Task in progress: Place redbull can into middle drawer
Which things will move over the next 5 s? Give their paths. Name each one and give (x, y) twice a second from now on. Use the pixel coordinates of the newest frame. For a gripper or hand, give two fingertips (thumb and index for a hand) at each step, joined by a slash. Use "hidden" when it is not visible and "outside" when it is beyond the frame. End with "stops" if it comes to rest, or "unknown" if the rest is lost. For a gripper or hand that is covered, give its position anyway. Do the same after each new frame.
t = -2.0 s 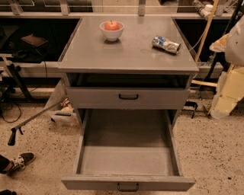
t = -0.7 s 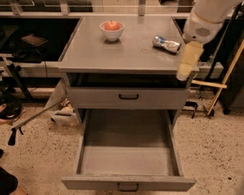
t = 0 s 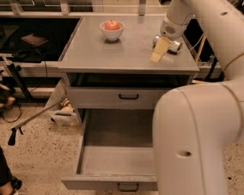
robot gripper with yellow fingers: (154, 61)/(164, 34) (149, 44)/(161, 20) (147, 39)/(161, 17) (149, 33)/(164, 14) (153, 30)/(170, 11) (154, 39)/(171, 19) (155, 48)/(173, 27) (155, 51)/(173, 32) (152, 53)/(170, 36) (150, 48)/(168, 32) (149, 47)/(167, 32)
human hand: (9, 89)/(13, 100) outside outside outside (16, 144)/(20, 155) outside outside (20, 121)/(24, 130) (8, 114)/(18, 122) (3, 98)/(12, 101) (1, 93)/(13, 98)

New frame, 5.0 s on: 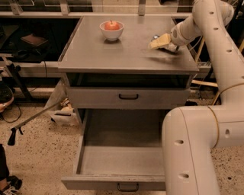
dented silver and blue Red Bull can: (165, 44) (160, 44) (158, 43) (159, 44) (176, 44) (201, 40) (228, 34) (223, 39) (208, 54) (192, 71) (188, 77)
robot gripper with yellow fingers: (149, 47)/(167, 32) (154, 49)/(166, 39) (157, 49)/(165, 41) (159, 50)/(166, 43) (176, 49)/(184, 42) (202, 44)/(208, 40) (230, 37)/(236, 35) (225, 42)/(231, 40) (210, 59)/(215, 55) (196, 76)/(202, 73) (192, 82)/(198, 79)

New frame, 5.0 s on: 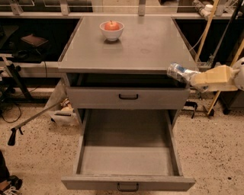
dented silver and blue Red Bull can: (188, 77) (170, 101) (156, 130) (152, 137) (148, 144) (140, 153) (137, 157) (137, 158) (140, 162) (142, 164) (140, 164)
robot gripper with yellow fingers: (192, 82)/(198, 79) (173, 106)/(179, 103) (155, 134)/(162, 130) (150, 141)/(157, 137) (146, 147)/(153, 143) (137, 156)/(145, 153) (134, 161)/(143, 157) (132, 160)/(146, 157) (128, 158)/(155, 160) (126, 155)/(161, 160) (126, 151)/(162, 155)

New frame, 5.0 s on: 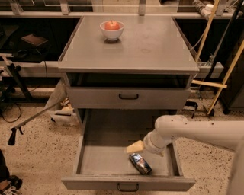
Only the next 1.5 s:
robot gripper with yellow fingers: (126, 151)/(162, 155) (126, 141)/(157, 145) (137, 117)/(165, 125) (149, 96)/(175, 108)

